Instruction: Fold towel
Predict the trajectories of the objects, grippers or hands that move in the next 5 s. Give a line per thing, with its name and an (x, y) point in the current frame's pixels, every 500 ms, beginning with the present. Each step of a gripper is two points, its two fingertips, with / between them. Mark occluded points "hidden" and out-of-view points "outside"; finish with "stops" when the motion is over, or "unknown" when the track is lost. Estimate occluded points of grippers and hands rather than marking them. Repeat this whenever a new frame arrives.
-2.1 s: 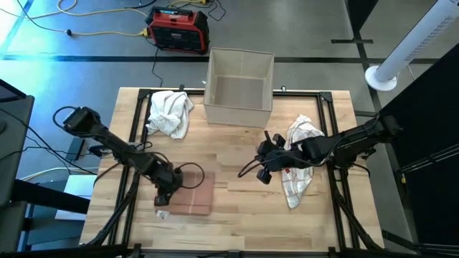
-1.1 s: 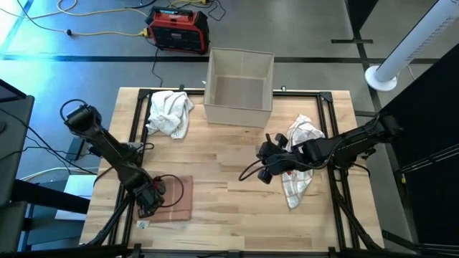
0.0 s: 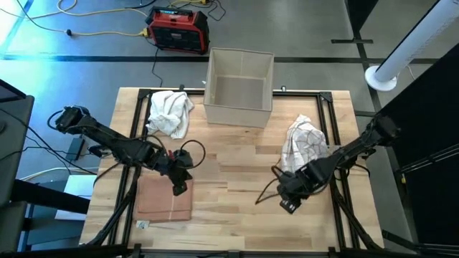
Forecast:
white checkered towel: (301, 157) (296, 157) (291, 156) (278, 160) (266, 154) (261, 140) (268, 123) (263, 137) (255, 158) (250, 175) (250, 178)
robot's left gripper: (192, 178)/(192, 178) (192, 177)/(192, 177) (192, 177)/(192, 177) (194, 172)/(194, 172) (195, 170)/(195, 170) (196, 170)/(196, 170) (197, 168)/(197, 168) (197, 168)/(197, 168) (197, 167)/(197, 167) (197, 166)/(197, 166) (210, 176)/(210, 176)
robot's right gripper: (293, 204)/(298, 199) (289, 207)/(294, 201) (274, 193)/(274, 193) (260, 133)/(260, 133) (265, 98)/(265, 98) (288, 74)/(288, 74) (299, 43)/(299, 43) (271, 103)/(271, 103) (242, 184)/(242, 184) (241, 196)/(243, 192) (269, 163)/(268, 154)

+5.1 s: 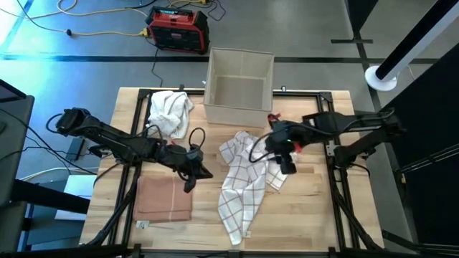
white checkered towel: (250, 178) (250, 178) (250, 178) (252, 180) (260, 187) (270, 197) (271, 198) (271, 198) (270, 198) (265, 194) (266, 183)
robot's left gripper: (213, 177)/(213, 177) (209, 196)/(209, 196) (204, 207)/(204, 207) (200, 209)/(200, 209) (204, 200)/(204, 200) (208, 195)/(208, 195) (209, 193)/(209, 193) (209, 195)/(209, 195) (208, 195)/(208, 195) (214, 203)/(214, 203) (215, 203)/(215, 203)
robot's right gripper: (268, 160)/(266, 151) (255, 154)/(252, 146) (253, 150)/(253, 149) (285, 170)/(285, 170) (319, 217)/(319, 217) (334, 234)/(335, 229) (319, 212)/(325, 205) (314, 212)/(318, 208) (321, 215)/(321, 215) (273, 177)/(273, 177) (295, 145)/(295, 145)

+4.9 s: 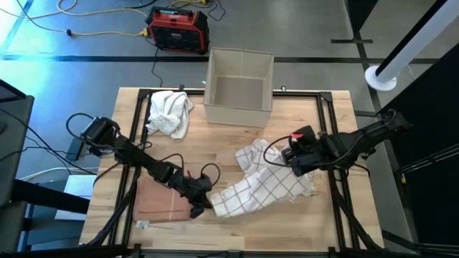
white checkered towel: (266, 183) (267, 183) (267, 183) (267, 183) (263, 180) (259, 177) (258, 179) (257, 180) (256, 181) (256, 181) (260, 175)
robot's left gripper: (212, 208)/(212, 208) (218, 198)/(218, 202) (215, 195)/(216, 202) (211, 195)/(213, 201) (202, 190)/(202, 190) (196, 163)/(196, 163) (193, 182)/(193, 182) (202, 204)/(202, 204) (206, 203)/(206, 203) (205, 204)/(205, 204) (202, 186)/(202, 186)
robot's right gripper: (294, 142)/(294, 142) (295, 148)/(295, 148) (295, 146)/(295, 146) (294, 147)/(294, 147) (302, 185)/(302, 185) (298, 186)/(298, 186) (291, 193)/(291, 193) (300, 208)/(301, 207) (299, 209)/(302, 203) (299, 200)/(299, 200) (305, 187)/(305, 187)

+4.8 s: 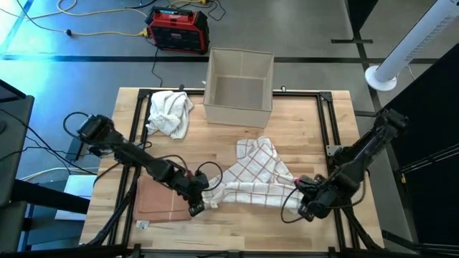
white checkered towel: (256, 181) (265, 166) (261, 174) (278, 200) (283, 206) (274, 200) (270, 200) (266, 199) (263, 192) (261, 179) (253, 162)
robot's left gripper: (203, 203)/(203, 203) (201, 147)/(201, 147) (181, 137)/(181, 137) (158, 160)/(158, 160) (162, 129)/(162, 129) (213, 135)/(213, 135) (232, 120)/(232, 120) (221, 135)/(221, 135) (225, 155)/(225, 155) (213, 104)/(213, 104) (196, 80)/(196, 80)
robot's right gripper: (302, 202)/(302, 202) (304, 146)/(304, 146) (322, 164)/(322, 164) (415, 237)/(415, 237) (431, 202)/(431, 202) (361, 164)/(361, 164) (334, 143)/(334, 143) (311, 142)/(311, 142) (297, 163)/(297, 163) (315, 114)/(315, 114) (320, 102)/(320, 102)

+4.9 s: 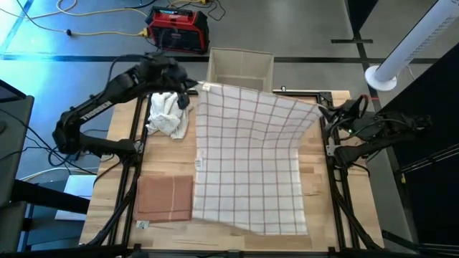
white checkered towel: (253, 159) (250, 174) (249, 183) (249, 189) (250, 197) (257, 204) (258, 205) (258, 205) (262, 207) (267, 209) (267, 208)
robot's left gripper: (197, 83)/(197, 83) (195, 111)/(195, 111) (196, 165)/(196, 165) (190, 198)/(190, 198) (189, 215)/(189, 216) (182, 216)/(180, 221) (199, 201)/(198, 205) (207, 214)/(207, 214) (208, 221)/(208, 221) (206, 212)/(206, 212) (220, 219)/(220, 219)
robot's right gripper: (318, 107)/(318, 107) (304, 137)/(304, 137) (298, 185)/(298, 185) (306, 213)/(306, 213) (309, 233)/(309, 233) (325, 244)/(324, 238) (311, 224)/(312, 218) (299, 207)/(299, 207) (304, 218)/(304, 218) (311, 219)/(311, 219) (303, 214)/(303, 214)

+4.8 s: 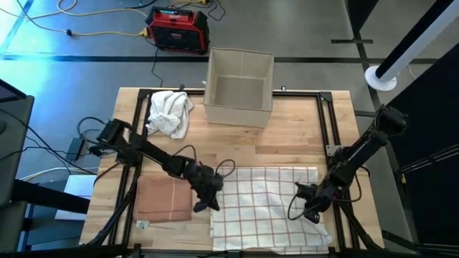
white checkered towel: (268, 209) (267, 208) (266, 207) (263, 204) (261, 201) (261, 201) (261, 201) (261, 201) (262, 201) (260, 201) (253, 174)
robot's left gripper: (219, 210)/(219, 210) (222, 226)/(222, 226) (222, 219)/(222, 219) (214, 212)/(214, 212) (214, 177)/(214, 177) (210, 167)/(210, 167) (203, 171)/(203, 171) (203, 168)/(203, 168) (214, 154)/(213, 160) (211, 154)/(210, 158) (198, 136)/(198, 137)
robot's right gripper: (304, 214)/(304, 214) (305, 218)/(305, 218) (313, 216)/(313, 216) (316, 213)/(316, 213) (314, 186)/(314, 186) (312, 171)/(314, 167) (307, 172)/(310, 165) (308, 169)/(309, 167) (307, 170)/(308, 170) (307, 170)/(307, 170) (302, 147)/(302, 147)

